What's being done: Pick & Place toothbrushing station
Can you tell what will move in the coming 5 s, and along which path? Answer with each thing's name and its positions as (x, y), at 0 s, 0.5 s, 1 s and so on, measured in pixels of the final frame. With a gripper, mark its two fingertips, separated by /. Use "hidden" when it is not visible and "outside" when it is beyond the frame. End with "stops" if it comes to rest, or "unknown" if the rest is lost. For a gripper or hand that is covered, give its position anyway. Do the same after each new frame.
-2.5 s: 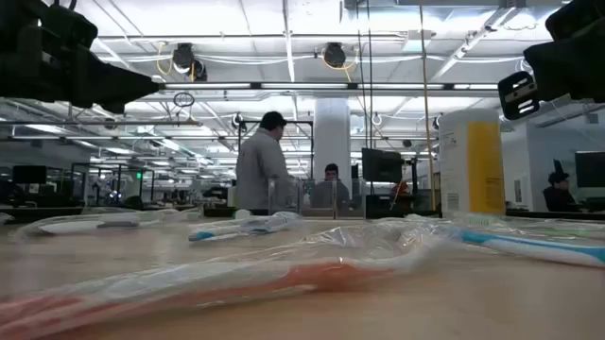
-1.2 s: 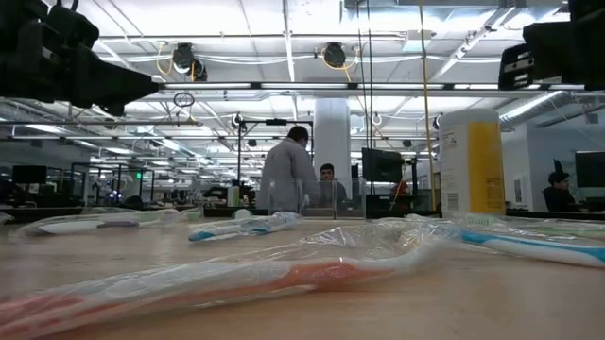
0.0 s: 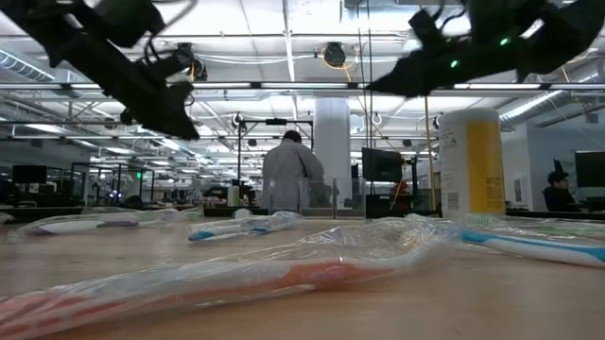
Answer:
green wrapped toothbrush: (153, 212) (153, 212) (153, 212) (159, 209) (168, 203) (231, 128) (274, 104) (294, 144) (289, 173) stops
robot's left gripper: (193, 140)/(200, 140) (180, 192)/(188, 193) (174, 215)/(182, 216) (175, 222)/(181, 223) (201, 205)/(201, 205) (266, 90)/(266, 90) (299, 76)/(299, 76) (310, 119)/(310, 119) (307, 152)/(308, 152) (301, 155)/(306, 156) (272, 150)/(282, 155)
robot's right gripper: (367, 91)/(367, 91) (362, 137)/(362, 137) (369, 149)/(369, 149) stops

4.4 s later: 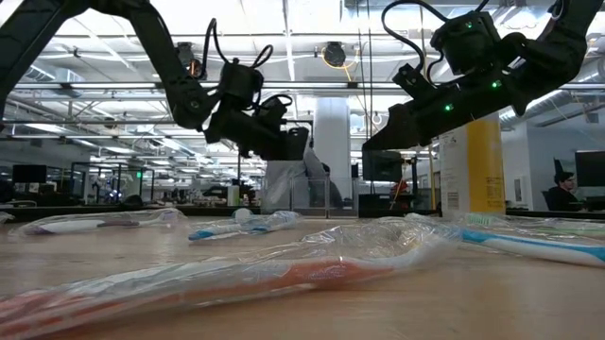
robot's left gripper: (300, 155)/(304, 155) (280, 155)/(290, 160) (237, 119)/(246, 120) (203, 152)/(215, 150) (241, 189)/(256, 184) (237, 202)/(252, 197) (235, 210)/(250, 206) (227, 219)/(242, 218) stops

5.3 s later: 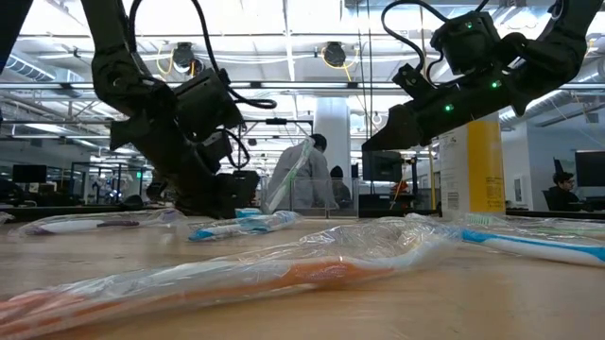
small teal mouthwash bottle: (242, 215) (248, 216) (267, 172) (287, 127) (296, 132) (299, 170) (302, 178) (308, 195) stops
robot's left gripper: (225, 217)/(237, 218) (228, 221)/(239, 222) (238, 197)/(247, 197) (273, 109)/(279, 108) (280, 121)/(286, 120) (280, 157)/(285, 156) (280, 157)/(287, 155) (290, 153)/(296, 152) (301, 148)/(306, 147) (286, 103)/(290, 101) (249, 111)/(252, 108)

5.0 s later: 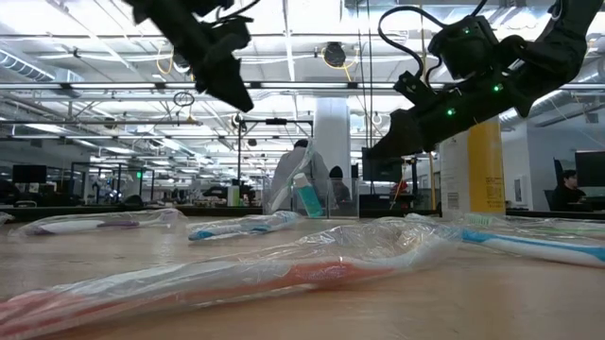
blue and white wrapped toothbrush: (444, 220) (444, 220) (444, 220) (444, 220) (410, 174) (376, 127) (341, 81) (337, 121) (329, 155) (337, 172) (343, 175)
robot's left gripper: (249, 111)/(252, 108) (237, 137)/(241, 134) (242, 132)/(246, 129) (241, 133)/(246, 129) (230, 143)/(234, 139) (231, 142)/(235, 138) (243, 129)/(247, 125) stops
robot's right gripper: (369, 155)/(375, 155) (391, 185)/(400, 187) (410, 208)/(421, 210) (414, 221)/(423, 222) (398, 213)/(399, 214) (345, 97)/(346, 98) (325, 51)/(326, 51) (325, 90)/(326, 90) (313, 129)/(314, 129) (326, 141)/(329, 141) (344, 145)/(351, 142)

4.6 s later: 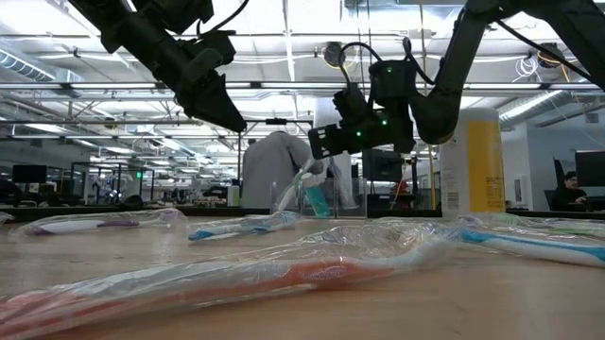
purple wrapped toothbrush: (102, 224) (102, 224) (102, 224) (102, 224) (102, 224) (114, 221) (176, 194) (245, 119) (273, 101) (294, 124) (295, 163)
robot's left gripper: (243, 129)/(246, 126) (243, 129)/(246, 126) (210, 156)/(214, 152) (151, 180)/(161, 179) (140, 219)/(148, 221) (143, 230)/(148, 232) (233, 191)/(233, 191) (280, 90)/(280, 89) (289, 62)/(289, 62) (304, 102)/(304, 101) (305, 143)/(305, 143)
robot's right gripper: (325, 141)/(329, 140) (340, 146)/(347, 142) (321, 145)/(326, 139) (328, 169)/(331, 166) (328, 169)/(331, 166) (327, 168)/(330, 165) (326, 167)/(330, 164) (327, 165)/(331, 164) (353, 127)/(356, 129) (391, 141)/(393, 144) (394, 144)/(396, 146)

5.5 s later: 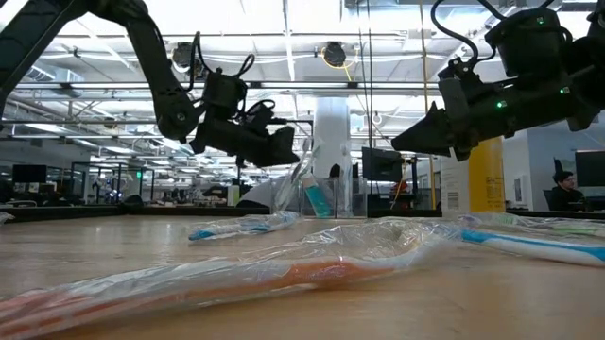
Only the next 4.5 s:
robot's left gripper: (294, 160)/(300, 159) (286, 153)/(296, 151) (261, 98)/(267, 92) (172, 121)/(172, 108) (73, 124)/(68, 101) outside outside outside outside outside
robot's right gripper: (394, 144)/(396, 146) (394, 144)/(396, 146) (392, 143)/(397, 147) (392, 143)/(397, 148) (392, 144)/(396, 146) (392, 142)/(394, 138) (390, 135)/(392, 131) (391, 136)/(392, 131) (390, 136)/(392, 131) (389, 130)/(391, 125)

